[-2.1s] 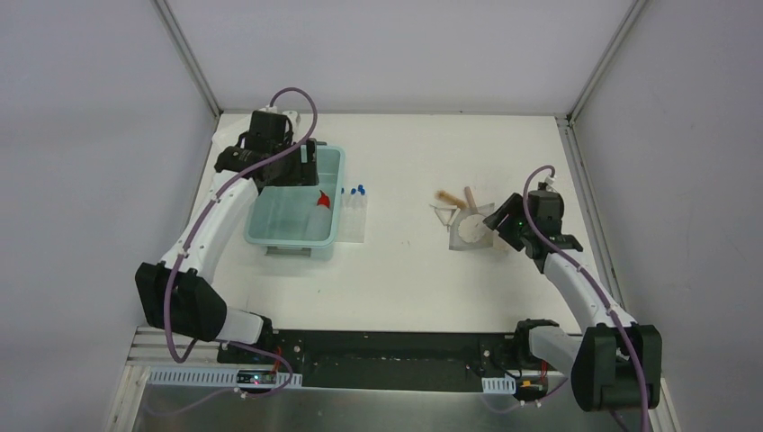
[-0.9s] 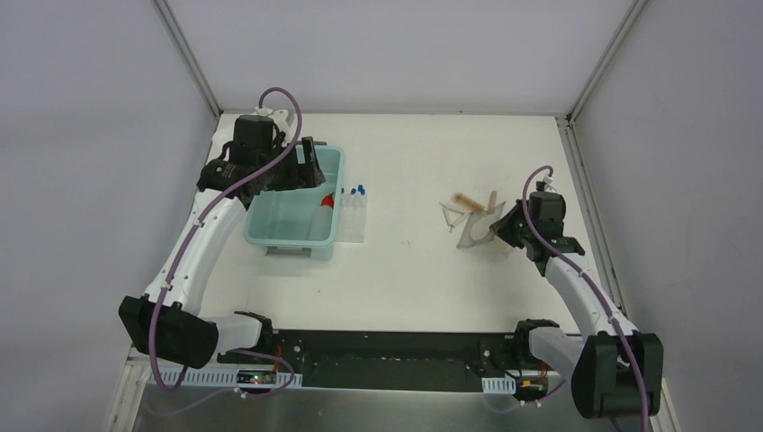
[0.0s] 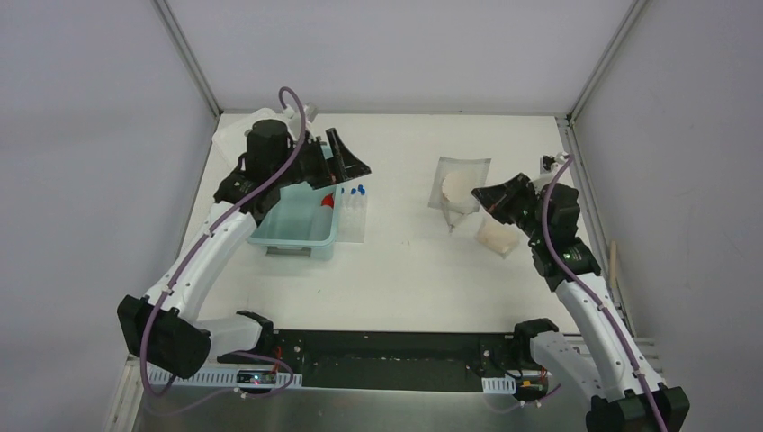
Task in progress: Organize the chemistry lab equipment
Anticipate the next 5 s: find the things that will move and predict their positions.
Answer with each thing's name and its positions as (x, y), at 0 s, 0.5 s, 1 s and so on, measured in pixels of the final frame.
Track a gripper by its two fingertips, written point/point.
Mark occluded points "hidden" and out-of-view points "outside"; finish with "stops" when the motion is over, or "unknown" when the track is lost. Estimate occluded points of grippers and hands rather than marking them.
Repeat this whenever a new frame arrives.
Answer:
wire gauze square: (459, 185) (446, 173) (448, 161) (438, 162) (431, 166) (366, 157) (304, 176) (297, 192) (304, 204) (310, 216) (305, 218)
robot's left gripper: (349, 174)/(370, 168) (382, 175)/(400, 167) (393, 164)/(406, 158) (411, 170)/(417, 167) (413, 171)/(413, 170) (347, 155)/(348, 155) (287, 178)/(288, 178) (286, 196)/(287, 195) (303, 206)/(307, 205) (285, 207)/(313, 202) (266, 200)/(301, 194)
robot's right gripper: (474, 190)/(474, 190) (461, 181)/(461, 181) (465, 172)/(465, 172) (455, 172)/(455, 172) (450, 173)/(456, 179) (464, 179)/(487, 196) (489, 192)/(516, 213) (493, 198)/(519, 220) (491, 205)/(517, 227) (495, 210)/(522, 232) (508, 231)/(532, 254)

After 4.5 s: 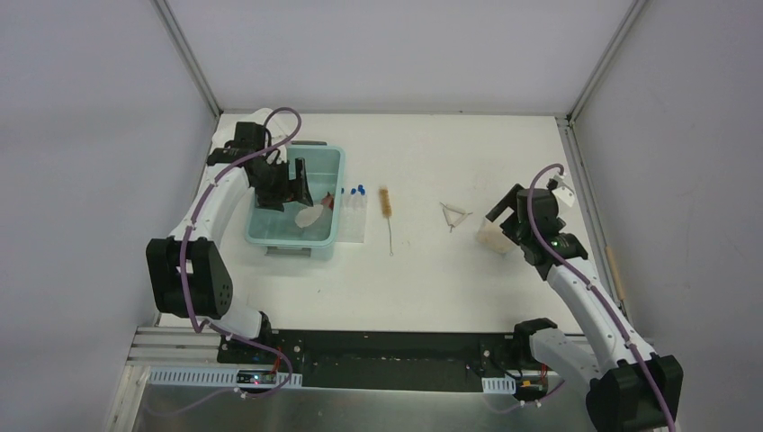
bag of cream gloves: (498, 236) (498, 236) (497, 236) (496, 234) (495, 220) (457, 194) (416, 197) (404, 199) (402, 199) (382, 199) (315, 191)
robot's left gripper: (285, 207)/(313, 202) (266, 199)/(300, 194) (249, 192)/(287, 186) (248, 194)/(286, 188) (240, 192)/(278, 185) (307, 177)/(340, 180) (370, 178)/(395, 182) (389, 185)/(405, 186) (399, 188)/(400, 188) (386, 184)/(386, 185) (300, 169)/(301, 169)
robot's right gripper: (495, 211)/(522, 232) (508, 231)/(532, 254) (499, 236)/(516, 254) (501, 238)/(504, 242) (502, 226)/(502, 226) (463, 198)/(463, 198) (416, 198)/(416, 198) (410, 200)/(410, 200) (405, 196)/(423, 200) (419, 191)/(448, 198) (439, 190)/(470, 200)

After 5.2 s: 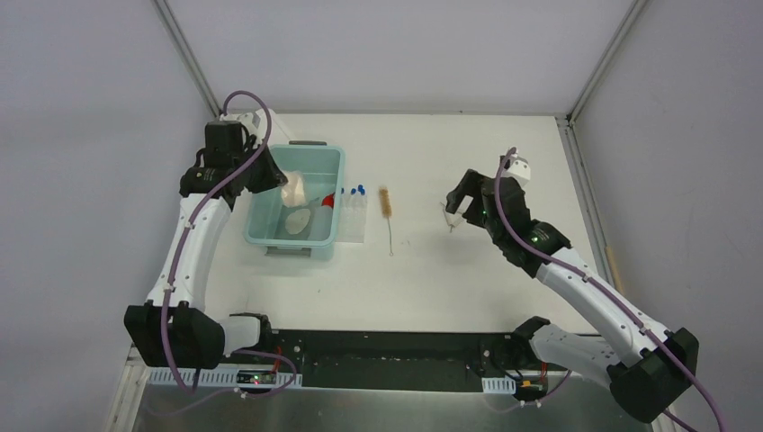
bag of cream gloves: (292, 189) (296, 215) (286, 223) stops
test tube brush: (387, 218) (387, 218) (387, 218) (387, 218) (390, 216) (399, 212) (401, 190) (397, 171) (396, 171) (374, 168) (331, 165)
robot's left gripper: (286, 178)/(287, 178) (284, 196)/(295, 193) (263, 196)/(294, 188) (249, 192)/(282, 184) (242, 193)/(277, 185) (248, 195)/(284, 191) (324, 193)/(352, 192) (369, 191)/(387, 191) (389, 190)/(393, 190) (396, 191)/(397, 191) (328, 184)/(329, 183)
robot's right gripper: (449, 195)/(481, 206) (450, 210)/(482, 218) (420, 213)/(450, 217) (390, 207)/(412, 207) (382, 209)/(397, 209) (394, 213)/(394, 213) (405, 191)/(405, 191) (390, 170)/(390, 170) (394, 173)/(394, 173) (396, 175)/(398, 175) (424, 168)/(450, 177)

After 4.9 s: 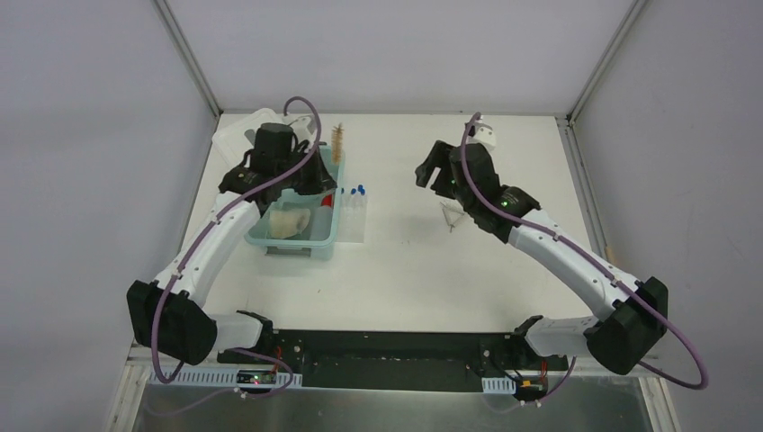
test tube brush: (335, 161) (305, 194) (300, 214) (299, 217) (299, 217) (299, 217) (299, 217) (299, 217) (294, 216) stops
clay triangle: (453, 216) (453, 216) (453, 216) (453, 216) (449, 215) (425, 208) (357, 203) (305, 201) (298, 227) stops
robot's left gripper: (337, 184)/(338, 184) (291, 215)/(292, 215) (274, 220)/(300, 221) (260, 206)/(294, 208) (259, 204)/(294, 204) (257, 197)/(292, 192) (226, 198)/(261, 183) (217, 201)/(251, 184) stops
robot's right gripper: (419, 169)/(445, 177) (450, 198)/(474, 202) (441, 205)/(457, 206) (444, 216)/(450, 216) (446, 214)/(446, 214) (425, 203)/(425, 203) (356, 199)/(356, 199) (302, 206)/(302, 206) (294, 215)/(309, 208) (393, 183)/(410, 181) (535, 204)/(549, 212)

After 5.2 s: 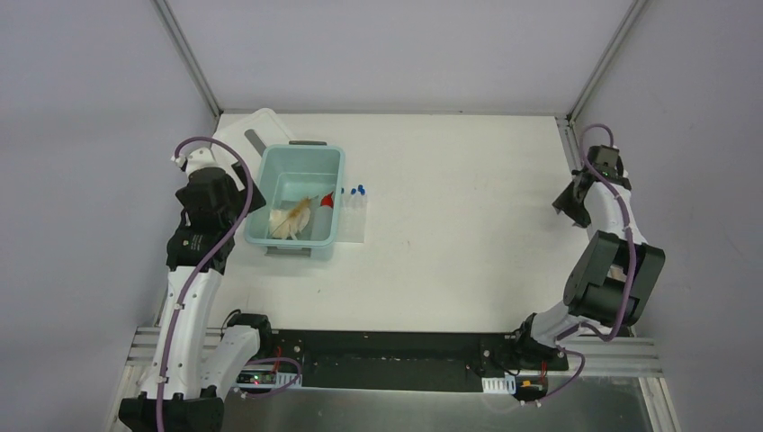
clay triangle: (292, 227) (292, 227) (292, 227) (292, 227) (292, 227) (292, 227) (292, 227) (292, 227) (292, 228) (291, 231) (290, 245)
white plastic lid: (258, 148) (258, 148) (258, 148) (258, 148) (258, 148) (258, 148) (258, 148) (257, 148) (252, 146) (237, 142) (224, 137)
robot's left gripper: (217, 206)/(252, 190) (221, 203)/(258, 190) (228, 198)/(265, 188) (231, 197)/(265, 187) (216, 177)/(233, 163) (230, 176)/(239, 168) (237, 177)/(245, 171) (240, 182)/(247, 177) (242, 180)/(244, 179) (216, 174)/(218, 173) (196, 172)/(198, 171)
robot's right gripper: (562, 212)/(575, 222) (593, 229)/(607, 239) (564, 205)/(580, 215) (444, 179)/(463, 184) (432, 180)/(452, 185) (435, 177)/(456, 183) (440, 172)/(461, 178) (440, 172)/(461, 178) (445, 171)/(466, 178) stops

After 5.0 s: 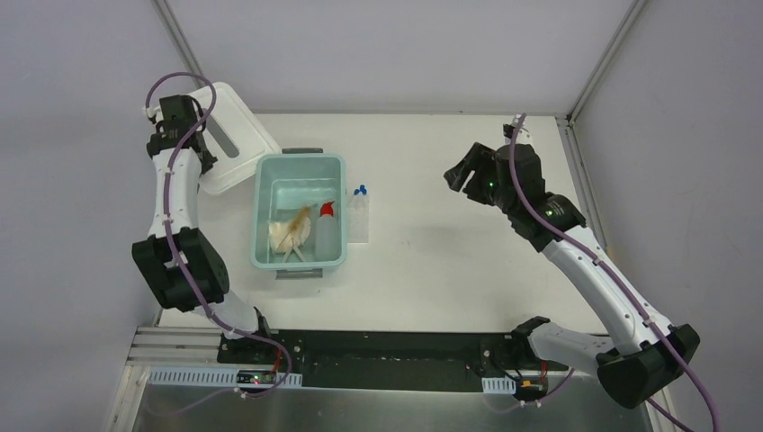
white plastic lid: (224, 137) (222, 135) (238, 129) (283, 184) (295, 206) (297, 213) stops
robot's left gripper: (197, 172)/(200, 171) (189, 170)/(191, 169) (205, 162)/(207, 161) (250, 216)/(252, 215) (252, 233)/(255, 233) (252, 238)/(254, 238) (250, 240)/(252, 240) (247, 243)/(252, 243) (226, 226)/(259, 223) (233, 211)/(269, 199) (242, 217)/(274, 204)
robot's right gripper: (447, 174)/(468, 182) (448, 177)/(468, 185) (450, 177)/(470, 185) (420, 191)/(441, 197) (362, 212)/(386, 213) (339, 218)/(363, 219) (329, 226)/(351, 226) (330, 234)/(347, 234) (330, 227)/(356, 225) (311, 268)/(329, 241) (301, 296)/(306, 260)

